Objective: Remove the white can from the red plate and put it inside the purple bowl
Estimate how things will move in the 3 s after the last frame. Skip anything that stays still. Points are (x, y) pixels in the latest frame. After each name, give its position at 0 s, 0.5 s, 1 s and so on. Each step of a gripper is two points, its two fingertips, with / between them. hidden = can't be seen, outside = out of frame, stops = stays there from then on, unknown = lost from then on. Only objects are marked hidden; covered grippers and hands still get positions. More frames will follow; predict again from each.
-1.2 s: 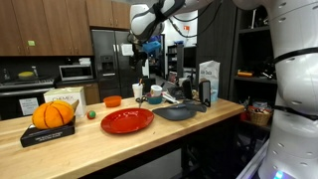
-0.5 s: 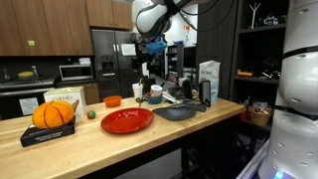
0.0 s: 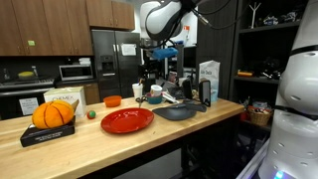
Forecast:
gripper: (156, 79)/(145, 84) (162, 89)/(149, 94) (170, 99)/(153, 103) (175, 99)/(159, 103) (177, 96)/(161, 99) stops

